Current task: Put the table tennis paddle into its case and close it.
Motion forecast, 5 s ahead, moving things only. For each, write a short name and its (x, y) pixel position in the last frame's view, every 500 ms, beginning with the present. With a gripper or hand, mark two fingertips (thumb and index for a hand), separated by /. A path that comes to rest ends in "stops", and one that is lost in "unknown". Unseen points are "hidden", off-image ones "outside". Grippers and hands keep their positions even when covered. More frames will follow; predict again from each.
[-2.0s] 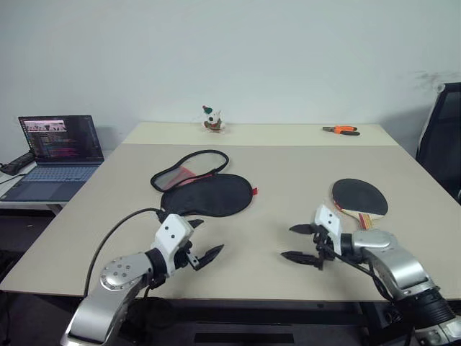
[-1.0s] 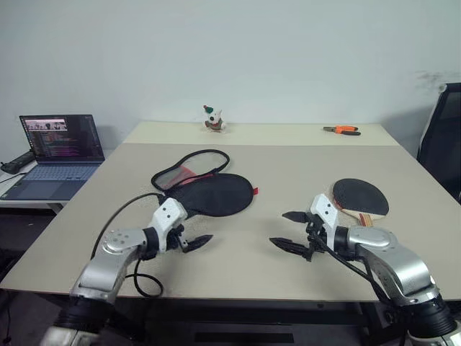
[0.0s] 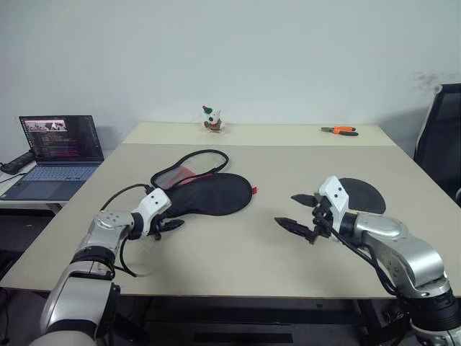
black and red paddle case: (202, 185) (206, 185) (230, 187) (251, 188) (249, 189) (247, 189) (245, 189) (256, 192) (267, 197) stops
left gripper: (173, 205)/(184, 221) (184, 211)/(187, 215) (228, 210)/(230, 214) (252, 200)/(262, 213) (208, 189)/(226, 204) (185, 190)/(203, 206) (186, 198)/(201, 216) (194, 201)/(206, 222) (200, 205)/(211, 227) (203, 208)/(214, 230) (215, 198)/(226, 223)
right gripper: (290, 197)/(274, 218) (297, 197)/(281, 218) (300, 204)/(285, 226) (302, 210)/(287, 231) (289, 209)/(271, 219) (268, 200)/(256, 219) (256, 204)/(251, 216) (279, 209)/(277, 214) (301, 214)/(300, 217) (315, 191)/(305, 212) (345, 181)/(335, 204)

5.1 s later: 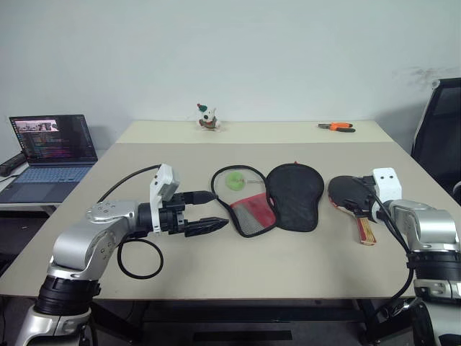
black and red paddle case: (269, 199) (269, 199) (269, 199) (269, 199) (269, 199) (269, 199) (269, 199) (269, 199) (269, 199) (272, 197) (283, 191)
table tennis paddle: (357, 203) (357, 203) (356, 197) (344, 177) (291, 180) (295, 189) (295, 189) (296, 190) (297, 190) stops
left gripper: (218, 195)/(229, 221) (224, 194)/(233, 220) (223, 195)/(232, 220) (217, 200)/(228, 224) (218, 203)/(231, 227) (218, 202)/(231, 227) (216, 202)/(230, 225) (203, 195)/(217, 211) (195, 205)/(198, 207) (219, 200)/(221, 203) (254, 178)/(257, 181)
right gripper: (352, 180)/(343, 203) (358, 215)/(345, 222) (357, 210)/(352, 213) (349, 194)/(343, 197) (297, 197)/(291, 200) (301, 203)/(294, 206) (299, 198)/(291, 203) (292, 179)/(278, 196) (292, 184)/(277, 204) (307, 185)/(292, 205) (329, 185)/(312, 203)

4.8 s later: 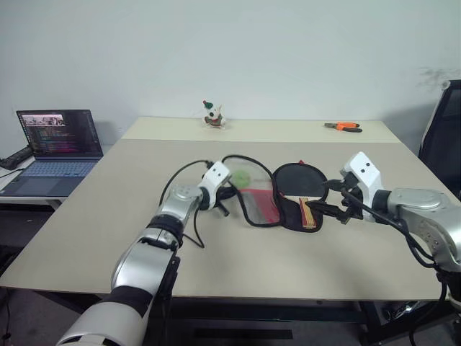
black and red paddle case: (275, 193) (295, 188) (296, 193) (296, 194) (292, 195) (277, 197) (266, 220) (268, 241) (270, 246) stops
table tennis paddle: (301, 190) (298, 190) (298, 190) (298, 190) (292, 192) (278, 193) (267, 216) (268, 235) (270, 239) stops
green plush zipper charm: (239, 180) hidden (238, 180) (238, 180) (234, 182) (225, 183) (230, 187) (236, 198) (238, 200) (237, 200) (241, 199)
left gripper: (235, 189)/(237, 192) (284, 161)/(287, 164) (250, 179)/(251, 181) (230, 180)/(230, 182) (229, 180)/(229, 182) (221, 199)/(221, 202) (222, 233)/(223, 236) (223, 242)/(224, 245) (223, 241)/(223, 243) (220, 230)/(220, 233) (210, 199)/(224, 206)
right gripper: (321, 184)/(305, 203) (341, 187)/(322, 203) (332, 175)/(314, 199) (323, 174)/(307, 200) (306, 199)/(301, 205) (286, 204)/(283, 207) (274, 229)/(272, 232) (277, 251)/(275, 255) (278, 257)/(277, 262) (304, 218)/(288, 228) (275, 219)/(259, 233)

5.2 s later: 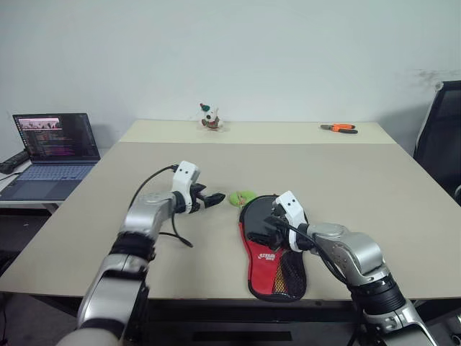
black and red paddle case: (272, 247) (272, 247) (272, 247) (272, 247) (272, 247) (274, 247) (277, 253) (278, 257) (272, 257) (272, 253) (272, 249)
table tennis paddle: (272, 239) (272, 239) (272, 239) (272, 239) (272, 239) (274, 241) (278, 247) (279, 251) (273, 251) (273, 247) (273, 243)
green plush zipper charm: (242, 198) (240, 197) (241, 196) (240, 195) (241, 185) hidden hidden (272, 186) hidden hidden (271, 192)
white handheld controller: hidden hidden hidden hidden hidden (29, 143) (49, 152) (53, 162) (9, 169) hidden hidden
left gripper: (206, 186)/(225, 195) (226, 191)/(243, 201) (233, 196)/(244, 205) (236, 198)/(240, 201) (237, 188)/(240, 190) (254, 188)/(256, 190) (267, 189)/(269, 191) (273, 191)/(276, 193) (264, 183)/(269, 192) (237, 184)/(248, 195) (210, 185)/(226, 197)
right gripper: (264, 220)/(247, 235) (263, 222)/(245, 236) (264, 220)/(247, 234) (263, 218)/(247, 232) (269, 225)/(254, 239) (272, 252)/(256, 267) (274, 262)/(258, 276) (273, 268)/(257, 281) (267, 263)/(251, 276) (268, 245)/(251, 259) (270, 226)/(251, 242)
human hand: outside outside outside outside outside (39, 129)/(43, 128) (59, 138)/(66, 142) (62, 149)/(76, 158) (10, 154)/(40, 161) outside outside

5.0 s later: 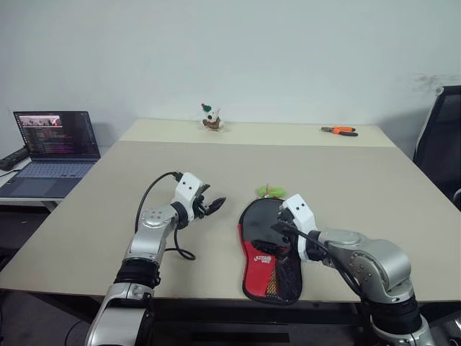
green plush zipper charm: (271, 192) (269, 192) (269, 192) (267, 191) (267, 191) (266, 190) (266, 190) (272, 187) (304, 215) (330, 241) (332, 256)
left gripper: (210, 185)/(226, 197) (221, 185)/(237, 198) (243, 190)/(258, 207) (252, 203)/(267, 221) (250, 207)/(265, 225) (249, 208)/(263, 226) (259, 204)/(271, 222) (261, 210)/(274, 230) (268, 211)/(281, 230) (274, 212)/(286, 230) (277, 211)/(289, 229)
right gripper: (270, 226)/(251, 242) (283, 213)/(267, 231) (295, 195)/(278, 210) (292, 174)/(275, 187) (277, 174)/(268, 186) (271, 186)/(267, 192) (270, 189)/(267, 192) (275, 187)/(272, 190) (308, 216)/(306, 219) (335, 243)/(333, 247) (336, 255)/(331, 268)

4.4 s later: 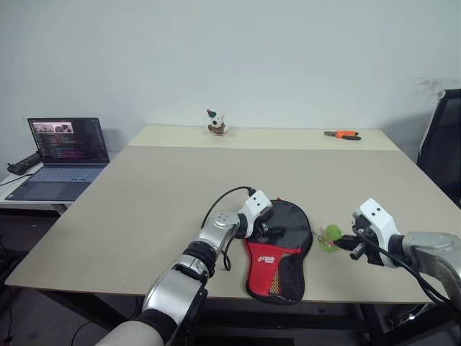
green plush zipper charm: (330, 238) (332, 253) (334, 268) (331, 273) (333, 270) (333, 267) (331, 279) (334, 308) (331, 334) (316, 342) (293, 336)
left gripper: (274, 212)/(286, 230) (277, 211)/(289, 229) (280, 211)/(291, 229) (282, 219)/(293, 240) (282, 220)/(292, 242) (284, 222)/(294, 243) (287, 224)/(296, 246) (289, 225)/(299, 247) (292, 226)/(301, 248) (294, 224)/(304, 247) (283, 224)/(293, 246)
right gripper: (335, 240)/(333, 243) (336, 253)/(331, 264) (336, 266)/(330, 284) (317, 270)/(310, 288) (330, 264)/(321, 282) (333, 264)/(321, 284) (331, 279)/(323, 291) (334, 309)/(330, 318) (334, 340)/(332, 345) (322, 339)/(319, 344) (320, 295)/(313, 317)

